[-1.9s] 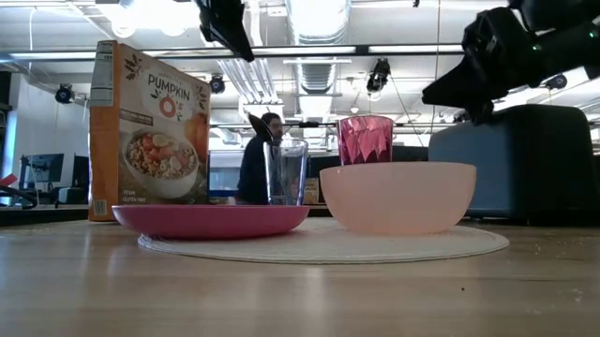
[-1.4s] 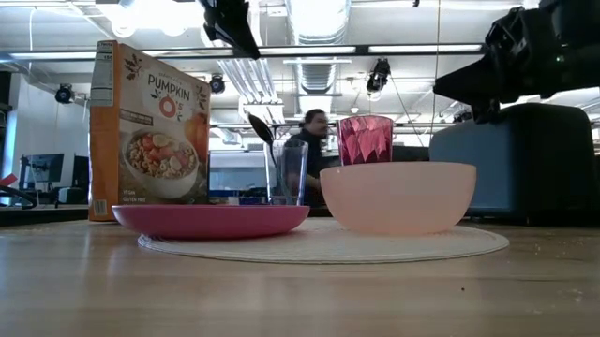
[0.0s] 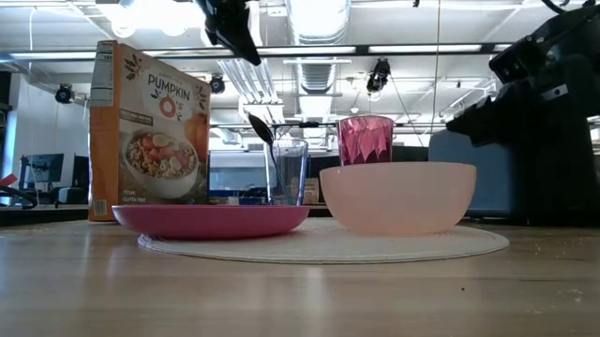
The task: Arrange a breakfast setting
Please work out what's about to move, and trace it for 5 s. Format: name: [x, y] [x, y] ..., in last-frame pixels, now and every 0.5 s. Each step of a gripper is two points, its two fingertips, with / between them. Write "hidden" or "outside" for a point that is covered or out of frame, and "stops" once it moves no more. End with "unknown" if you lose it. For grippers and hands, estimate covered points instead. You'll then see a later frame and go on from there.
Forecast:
robot's left gripper: [259, 64]/[259, 64] [259, 64]/[259, 64] [260, 63]/[260, 63] [260, 63]/[260, 63] [265, 59]/[265, 59] [285, 53]/[285, 53] [273, 64]/[278, 59] [192, 91]/[211, 84] [112, 77]/[139, 76] [80, 103]/[113, 105] [75, 121]/[108, 123]
robot's right gripper: [457, 114]/[452, 117] [458, 108]/[453, 110] [465, 66]/[460, 69] [469, 55]/[463, 58] stops

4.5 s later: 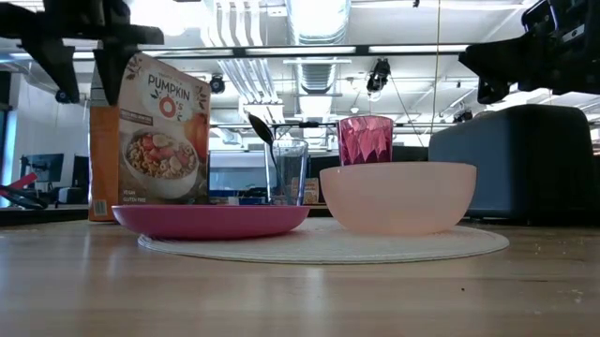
orange Pumpkin O's cereal box: [150, 137] [150, 137] [150, 137] [151, 136] [152, 136] [151, 136] [155, 133] [166, 98] [178, 54] [195, 28] [206, 20]
robot's left gripper: [80, 103]/[113, 105] [75, 121]/[108, 123] [83, 126]/[116, 126] [89, 130]/[128, 130] [114, 150]/[147, 145] [133, 141]/[151, 141] [148, 135]/[148, 135] [176, 66]/[176, 66] outside outside outside

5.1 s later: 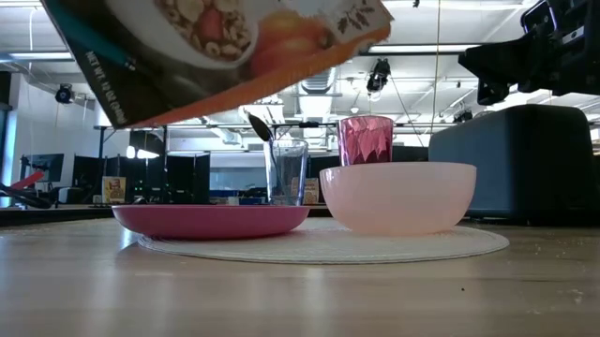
orange Pumpkin O's cereal box: [208, 19] [246, 38] [245, 43] [236, 44] [237, 31] [258, 5] [296, 7] [300, 16] [304, 26] [289, 35] [270, 43]

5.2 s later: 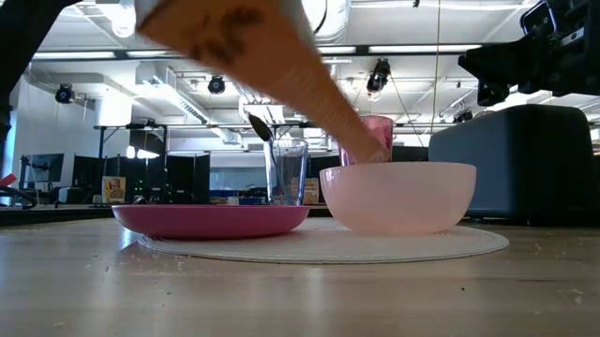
orange Pumpkin O's cereal box: [262, 47] [293, 41] [328, 19] [347, 28] [323, 33] [270, 33] [268, 35] [284, 33] [287, 33] [303, 31] [324, 27]

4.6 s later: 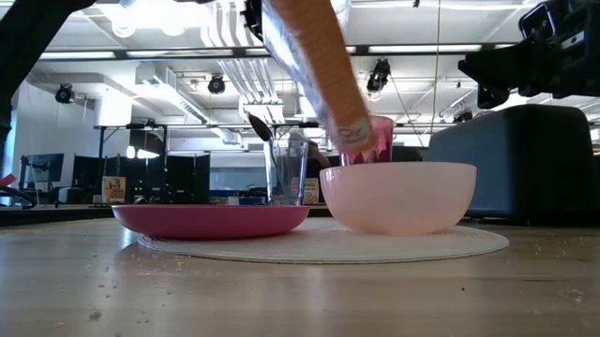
orange Pumpkin O's cereal box: [307, 30] [328, 26] [348, 22] [365, 19] [369, 19] [373, 19] [373, 15] [367, 6] [364, 4] [360, 3] [356, 2]

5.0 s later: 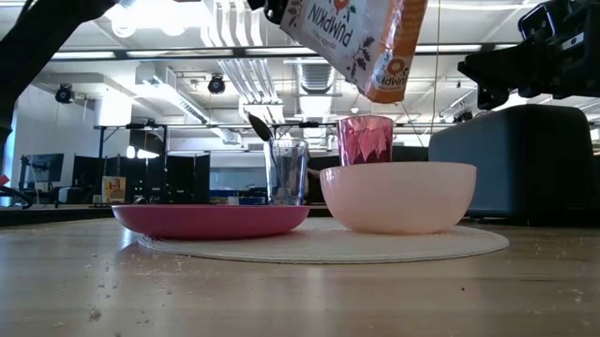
orange Pumpkin O's cereal box: [356, 2] [356, 2] [355, 3] [353, 7] [351, 10] [351, 12] [352, 13] [361, 12] [366, 17] [352, 11] [344, 41]

